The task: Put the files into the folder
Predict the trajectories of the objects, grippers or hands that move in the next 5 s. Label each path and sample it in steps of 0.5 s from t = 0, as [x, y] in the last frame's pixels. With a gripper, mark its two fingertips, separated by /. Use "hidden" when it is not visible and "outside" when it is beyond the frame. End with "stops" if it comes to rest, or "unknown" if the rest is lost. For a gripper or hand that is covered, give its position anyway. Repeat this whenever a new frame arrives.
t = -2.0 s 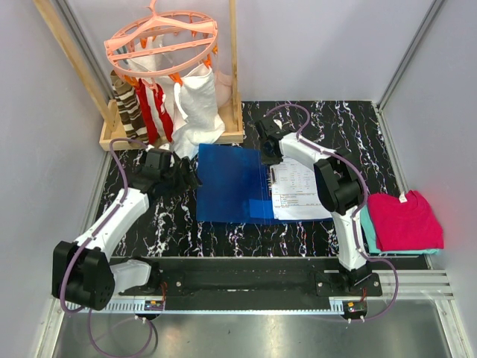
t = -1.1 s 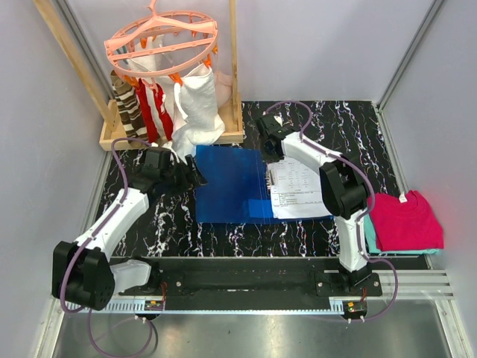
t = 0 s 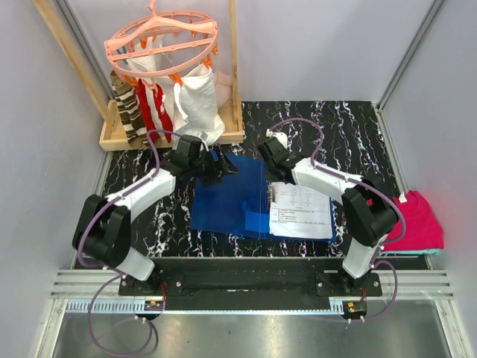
blue folder: [263, 197] [266, 201] [264, 196] [260, 197] [259, 198] [262, 199] [262, 203] [262, 204] [262, 205] [263, 206] [266, 208]
white printed paper sheets: [300, 202] [302, 202] [300, 188] [295, 183] [296, 184] [299, 183] [298, 181] [296, 179] [295, 177] [293, 175] [287, 175]
robot's left gripper: [223, 180]/[238, 171] [244, 176]/[255, 167] [244, 175]/[255, 165] [249, 169]/[255, 164] [264, 158]/[267, 155] [271, 171]/[273, 169] [268, 170]/[274, 167] [270, 177]/[275, 175] [270, 183]/[276, 182] [255, 169]/[275, 167] [211, 213]/[232, 206]
robot's right gripper: [271, 176]/[273, 176] [274, 181]/[276, 181] [269, 173]/[271, 173] [267, 175]/[268, 175] [270, 180]/[272, 179] [273, 188]/[275, 187] [273, 197]/[274, 197] [273, 199]/[274, 199] [271, 202]/[271, 202] [272, 199]/[273, 199] [273, 199]/[273, 199]

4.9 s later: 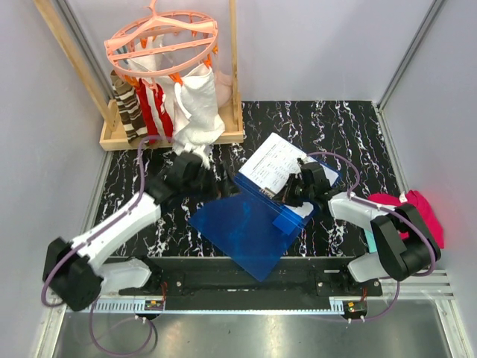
blue folder: [265, 207] [267, 209] [267, 208] [268, 203] [258, 200] [253, 195] [251, 191] [250, 188] [250, 190] stops
white printed paper sheets: [288, 175] [284, 175] [281, 174] [285, 171] [283, 177] [282, 180] [280, 178] [277, 174] [276, 174] [279, 177] [278, 177]
robot's left gripper: [219, 195]/[240, 191] [206, 228]/[223, 212] [193, 240]/[209, 224] [203, 221]/[203, 221] [193, 197]/[193, 197] [191, 175]/[191, 175] [187, 169]/[187, 169] [186, 169]/[186, 169] [191, 169]/[191, 169] [193, 171]/[193, 171] [193, 175]/[193, 175]
robot's right gripper: [274, 199]/[274, 199] [272, 197]/[272, 197] [271, 196]/[271, 196] [271, 195]/[271, 195] [267, 194]/[267, 194] [261, 195]/[261, 195] [260, 195]/[260, 195] [262, 196]/[262, 196] [259, 195]/[259, 195] [254, 195]/[262, 200] [263, 198]/[281, 200]

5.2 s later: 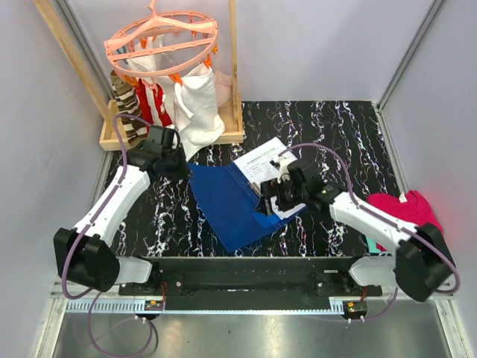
blue folder: [250, 192] [250, 187] [250, 185] [250, 182] [259, 182] [264, 184] [272, 186] [277, 186] [275, 186] [281, 181] [298, 171]
white printed paper sheets: [277, 177] [272, 173] [269, 172] [261, 177] [272, 181] hidden hidden hidden hidden hidden hidden
robot's left gripper: [192, 175]/[192, 175] [184, 176]/[184, 176] [183, 174]/[183, 174] [171, 173]/[186, 166] [154, 163]/[178, 156] [193, 173]/[215, 170] [227, 189]/[249, 187] [230, 191]/[252, 188] [215, 185]/[235, 178] [180, 187]/[201, 179] [195, 195]/[213, 187]
robot's right gripper: [257, 209]/[276, 203] [249, 245]/[264, 227] [236, 243]/[250, 224] [242, 224]/[242, 224] [267, 208]/[267, 208] [282, 210]/[282, 210] [293, 213]/[293, 213] [293, 209]/[313, 222] [267, 210]/[292, 208] [247, 212]/[267, 202] [269, 191]/[284, 187]

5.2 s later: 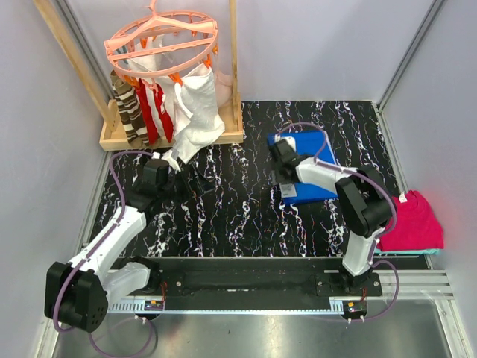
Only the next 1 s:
blue folder: [304, 167] [317, 157] [318, 157]
robot's left gripper: [196, 195]/[214, 187] [198, 194]/[215, 186] [197, 171]/[216, 167]
robot's right gripper: [279, 180]/[293, 179] [287, 136]/[306, 139] [300, 135]/[325, 140]

